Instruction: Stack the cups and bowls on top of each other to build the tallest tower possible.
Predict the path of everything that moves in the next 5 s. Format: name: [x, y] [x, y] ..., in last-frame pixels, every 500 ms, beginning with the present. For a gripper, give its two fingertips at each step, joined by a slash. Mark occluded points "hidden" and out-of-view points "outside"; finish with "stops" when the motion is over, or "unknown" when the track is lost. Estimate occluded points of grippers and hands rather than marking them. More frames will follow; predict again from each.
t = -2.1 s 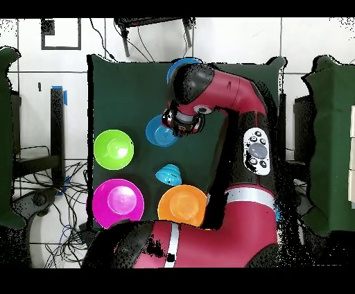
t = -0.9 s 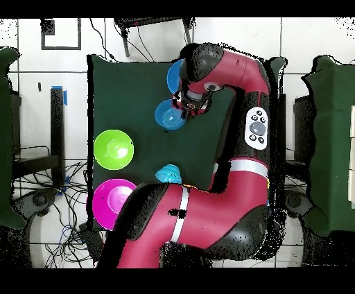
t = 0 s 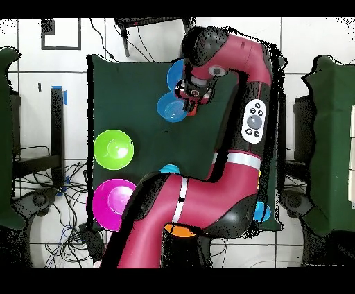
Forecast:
small translucent blue bowl: [172, 107] [171, 105] [168, 103] [168, 102] [168, 100] [171, 100] [178, 95] [181, 80] [184, 63] [182, 60] [181, 65]
gripper: [189, 110]/[189, 110] [188, 108]/[188, 108] [185, 105]/[185, 105] [185, 104]/[185, 104] [185, 103]/[185, 103] [188, 102]/[188, 102] [195, 96]/[195, 96] [196, 85]/[196, 85] [204, 68]/[204, 68] [200, 65]/[200, 65] [198, 69]/[198, 69]

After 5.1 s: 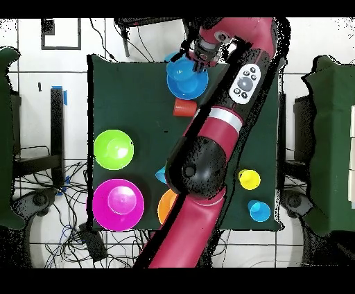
small translucent blue bowl: [181, 66] [186, 70] [192, 75] [201, 81] [193, 84] stops
large blue bowl: [187, 79] [187, 79] [187, 79] [193, 80] [192, 83] [195, 82] stops
red cup: [185, 108] [185, 108] [185, 108] [185, 108] [185, 111] [184, 121] [185, 133] [187, 138] [187, 138] [185, 134] [185, 130]
gripper: [198, 70]/[198, 70] [202, 73]/[202, 73] [209, 79]/[209, 79] [218, 86]/[218, 86] [209, 91]/[210, 91] [197, 91]/[208, 92] [197, 93]/[208, 95] [199, 93]/[210, 94] [197, 94]/[208, 95] [194, 95]/[206, 97] [185, 99]/[197, 100]

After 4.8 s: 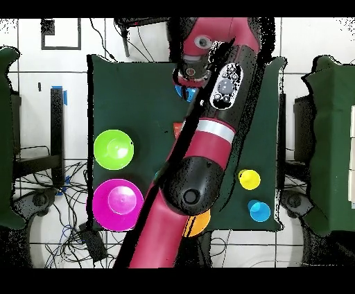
gripper: [188, 100]/[200, 101] [174, 92]/[187, 95] [157, 95]/[169, 98] [150, 108]/[161, 110] [161, 115]/[172, 119] [170, 123]/[182, 127] [174, 128]/[185, 133] [174, 129]/[185, 133] [178, 138]/[190, 143] [180, 143]/[192, 148] [179, 148]/[191, 153]

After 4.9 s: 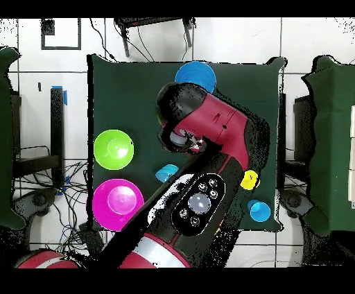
gripper: [180, 147]/[192, 152] [175, 154]/[186, 158] [162, 157]/[174, 160] [156, 156]/[168, 159] [158, 157]/[170, 160] [166, 161]/[178, 165] [173, 165]/[184, 169] [176, 167]/[187, 171] [178, 163]/[189, 167] [175, 158]/[185, 162] [168, 163]/[178, 166]

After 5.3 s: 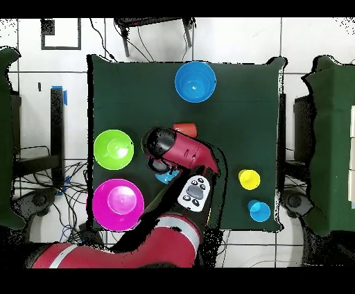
gripper: [163, 163]/[173, 167] [159, 164]/[169, 167] [150, 175]/[160, 178] [139, 193]/[151, 197] [144, 215]/[156, 220] [168, 228]/[178, 234] [170, 238]/[181, 244] [167, 244]/[178, 248] [164, 246]/[175, 250] [164, 251]/[174, 255] [166, 244]/[175, 246]

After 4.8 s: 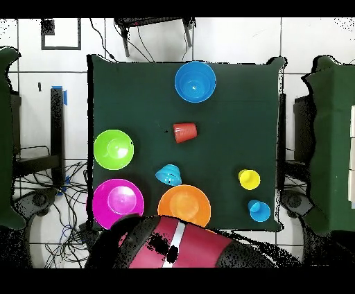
gripper: [165, 245]/[175, 248] [166, 241]/[176, 244] [168, 238]/[177, 240] [169, 234]/[178, 236] [169, 234]/[178, 236] [167, 233]/[176, 235] [167, 234]/[176, 235] [168, 233]/[177, 235] [170, 230]/[179, 233] [169, 226]/[179, 228] [163, 226]/[173, 229]

